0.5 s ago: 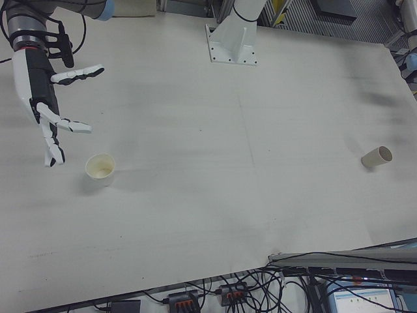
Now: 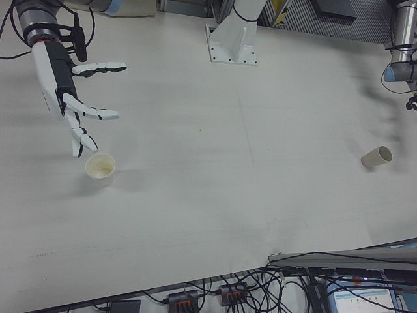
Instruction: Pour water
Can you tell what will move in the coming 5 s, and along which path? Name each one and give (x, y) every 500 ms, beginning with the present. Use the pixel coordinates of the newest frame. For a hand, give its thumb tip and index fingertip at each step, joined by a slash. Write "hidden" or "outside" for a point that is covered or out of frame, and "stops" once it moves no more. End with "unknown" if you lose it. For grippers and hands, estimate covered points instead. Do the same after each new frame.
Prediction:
white paper cup: (101, 170) (101, 170) (101, 170) (101, 170) (101, 170) (101, 170) (101, 170) (101, 170) (101, 170) (108, 163) (120, 155)
beige paper cup: (377, 157) (377, 157) (377, 157) (377, 157) (376, 158) (377, 159) (379, 160) (382, 157) (386, 155) (387, 154) (384, 152)
left robot hand: (126, 66)/(119, 115) (125, 67)/(118, 116) (125, 68)/(117, 117) (124, 69)/(116, 118) (121, 67)/(113, 119) (112, 73)/(101, 125) (94, 88)/(79, 141) (91, 117)/(78, 166) (88, 147)/(78, 191) (104, 145)/(103, 179) (122, 139)/(131, 166)
right robot hand: outside outside outside (369, 141)/(393, 176) (366, 143)/(380, 169) (366, 147)/(374, 165) (369, 153)/(379, 166) (373, 151)/(383, 163) (377, 148)/(388, 160) (378, 147)/(389, 159) (376, 145)/(386, 157)

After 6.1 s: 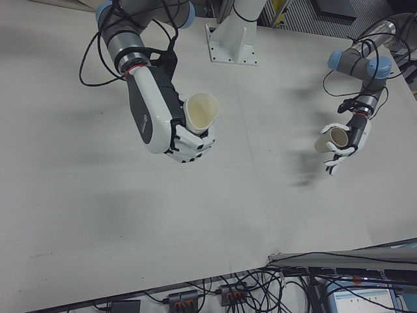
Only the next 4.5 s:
white paper cup: (198, 117) (285, 96) (308, 98) (293, 113) (253, 114) (204, 117) (146, 147) (105, 168) (94, 175) (83, 181)
beige paper cup: (332, 140) (310, 135) (299, 130) (293, 127) (306, 132) (328, 138) (370, 139) (397, 140) stops
left robot hand: (197, 98)/(214, 138) (300, 76)/(328, 89) (327, 81)/(354, 86) (307, 100)/(327, 112) (261, 101)/(279, 122) (208, 103)/(223, 132) (152, 130)/(158, 164) (115, 149)/(112, 187) (111, 154)/(104, 195) (106, 159)/(95, 203)
right robot hand: (322, 132)/(327, 144) (301, 126)/(303, 137) (291, 121)/(295, 135) (287, 118)/(297, 135) (299, 123)/(307, 138) (319, 130)/(325, 141) (360, 133)/(369, 143) (386, 135)/(396, 144) stops

